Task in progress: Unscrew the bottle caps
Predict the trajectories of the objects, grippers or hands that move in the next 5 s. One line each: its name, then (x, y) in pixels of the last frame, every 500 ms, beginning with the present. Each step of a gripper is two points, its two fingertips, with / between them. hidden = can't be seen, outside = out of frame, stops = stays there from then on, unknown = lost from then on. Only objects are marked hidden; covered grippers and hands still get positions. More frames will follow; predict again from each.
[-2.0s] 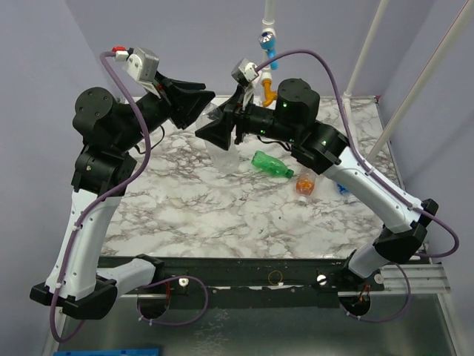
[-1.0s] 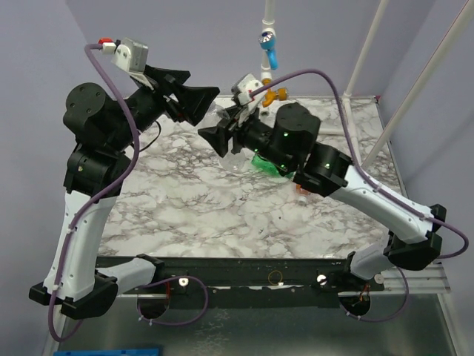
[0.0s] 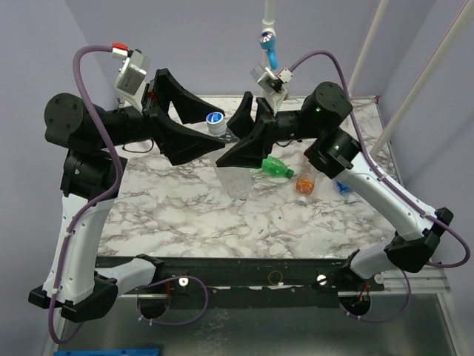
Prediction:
clear plastic bottle: (230, 162) (230, 159) (227, 140) (230, 124) (235, 116) (233, 117) (229, 121) (225, 125) (220, 129) stops
blue and white bottle cap: (215, 119) (216, 115) (215, 94) (227, 78) (249, 69) (251, 72) (248, 76) (244, 78) (241, 88) stops
robot's left gripper: (224, 115)/(223, 142) (225, 117)/(226, 124) (215, 89)/(220, 95) (204, 83)/(223, 109) (214, 101)/(232, 120) (227, 116)/(240, 130) (235, 131)/(243, 145) (238, 134)/(241, 142) (230, 139)/(235, 152) (226, 132)/(233, 144) (226, 131)/(233, 143)
robot's right gripper: (217, 159)/(210, 141) (218, 159)/(211, 142) (206, 130)/(212, 115) (217, 111)/(231, 102) (227, 97)/(237, 88) (223, 105)/(231, 96) (221, 107)/(228, 96) (218, 110)/(223, 100) (214, 86)/(233, 71) (218, 103)/(231, 93) (226, 95)/(231, 92)

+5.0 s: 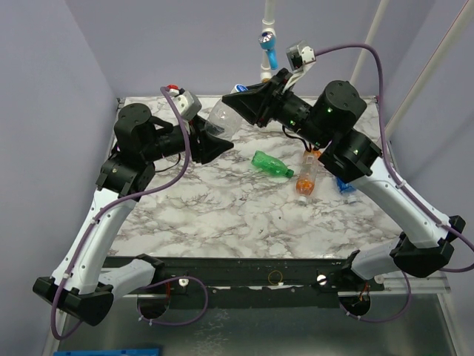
clear plastic bottle: (219, 128) (215, 141) (216, 145) (213, 143) (214, 146) (217, 153) (217, 146) (212, 131) (213, 138) (216, 150) (218, 158)
blue and white bottle cap: (240, 90) (233, 100) hidden hidden hidden (232, 111) (231, 105) (224, 90) (227, 98) (231, 111) (234, 121)
robot's left gripper: (226, 131)/(233, 143) (230, 122)/(241, 143) (230, 128)/(237, 141) (227, 124)/(235, 136) (226, 124)/(235, 136) (239, 144)/(238, 160) (235, 125)/(240, 140) (224, 112)/(234, 125) (227, 117)/(236, 130) (242, 154)/(239, 170) (239, 139)/(240, 156)
robot's right gripper: (227, 95)/(231, 92) (219, 107)/(225, 102) (214, 106)/(230, 94) (209, 101)/(224, 92) (214, 100)/(220, 96) (220, 130)/(218, 119) (214, 113)/(225, 83) (213, 93)/(230, 80) (216, 95)/(220, 91) (230, 139)/(226, 129) (229, 123)/(230, 89)

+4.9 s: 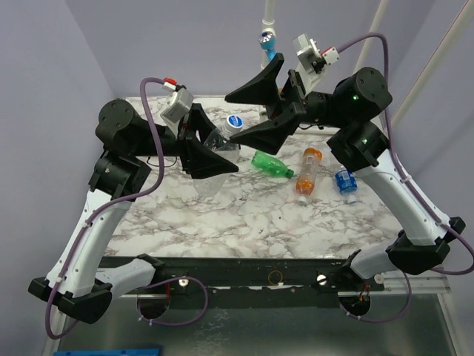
clear plastic bottle: (218, 159) (218, 154) (219, 149) (220, 143) (218, 140) (216, 138) (215, 136) (215, 136) (215, 136) stops
blue and white bottle cap: (234, 122) (233, 115) (233, 108) (232, 101) (231, 98) (229, 95) (228, 94) (228, 95) hidden hidden hidden
robot's left gripper: (240, 147)/(238, 164) (227, 111)/(236, 125) (225, 108)/(236, 120) (239, 129)/(243, 144) (241, 157)/(238, 174) (232, 121)/(240, 136) (230, 118)/(239, 132) (230, 118)/(239, 132) (241, 144)/(241, 161) (242, 149)/(241, 167) (228, 113)/(237, 126)
robot's right gripper: (231, 136)/(225, 98) (216, 87)/(234, 71) (218, 83)/(224, 79) (225, 106)/(227, 98) (232, 139)/(228, 119) (210, 104)/(224, 84) (215, 99)/(226, 86) (220, 94)/(223, 90) (226, 127)/(225, 118) (231, 137)/(229, 97) (214, 89)/(233, 72)

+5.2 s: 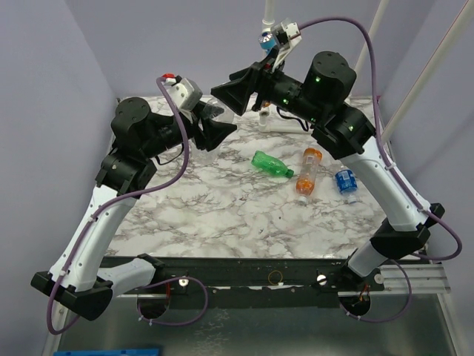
clear plastic bottle: (213, 130) (218, 139) (221, 165) (219, 148) (213, 131) (215, 136) (220, 161) (219, 158) (216, 165) stops
blue and white bottle cap: hidden (232, 97) (241, 127) (235, 113) hidden hidden (255, 124) hidden hidden hidden (249, 212)
robot's left gripper: (225, 110)/(236, 124) (231, 118)/(240, 131) (244, 159)/(239, 176) (240, 131)/(244, 147) (225, 111)/(236, 124) (227, 115)/(237, 127) (244, 159)/(240, 177) (229, 150)/(235, 167) (223, 160)/(231, 175) stops
robot's right gripper: (212, 89)/(229, 77) (218, 93)/(222, 88) (232, 142)/(228, 127) (224, 97)/(239, 69) (211, 86)/(230, 74) (215, 88)/(220, 84) (252, 135)/(249, 123) (242, 160)/(245, 154) (244, 193)/(248, 189) (244, 205)/(253, 199) (236, 185)/(255, 172)

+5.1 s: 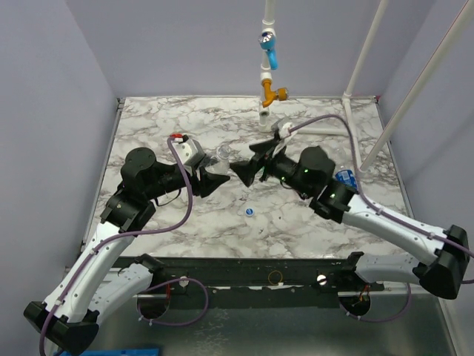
clear plastic bottle: (216, 168) (216, 169) (215, 166) (220, 157) (220, 143) (216, 138) stops
robot's left gripper: (222, 162)/(230, 176) (227, 165)/(233, 180) (229, 162)/(235, 177) (202, 149)/(223, 170) (179, 158)/(204, 174) (187, 167)/(210, 185) (189, 164)/(212, 183) (190, 159)/(213, 179) (195, 156)/(217, 177) (198, 158)/(218, 179) (205, 158)/(223, 179)
robot's right gripper: (229, 164)/(248, 147) (218, 155)/(230, 130) (219, 153)/(221, 147) (212, 141)/(216, 135) (214, 128)/(219, 123) (207, 126)/(212, 122) (202, 131)/(219, 117) (219, 142)/(238, 124) (270, 152)/(292, 144) (266, 167)/(287, 161) (265, 173)/(279, 170)

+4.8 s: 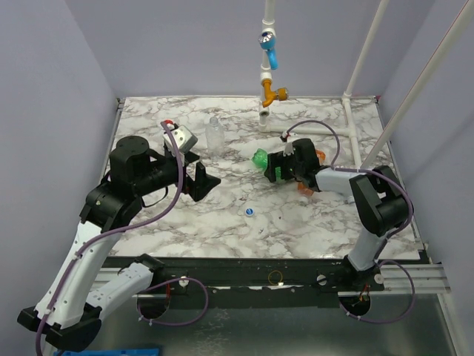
green plastic bottle: (270, 165) (267, 167) (240, 158) (220, 162) (207, 166) (214, 159) (217, 145) (212, 131) (210, 135) (218, 141) (218, 138)
robot's left gripper: (201, 158)/(221, 179) (208, 158)/(225, 181) (213, 150)/(219, 185) (227, 162)/(221, 188) (217, 162)/(213, 180) (218, 161)/(217, 180) (214, 129)/(228, 149) (213, 118)/(229, 134) (214, 123)/(238, 145) (225, 135)/(236, 146) (224, 132)/(236, 143)
robot's right gripper: (265, 174)/(284, 168) (265, 174)/(275, 172) (240, 165)/(249, 160) (214, 181)/(222, 173) (208, 180)/(218, 172) (208, 181)/(225, 171) (224, 123)/(248, 109) (219, 96)/(227, 91) (204, 100)/(210, 95) (204, 107)/(210, 102) (208, 107)/(228, 91)

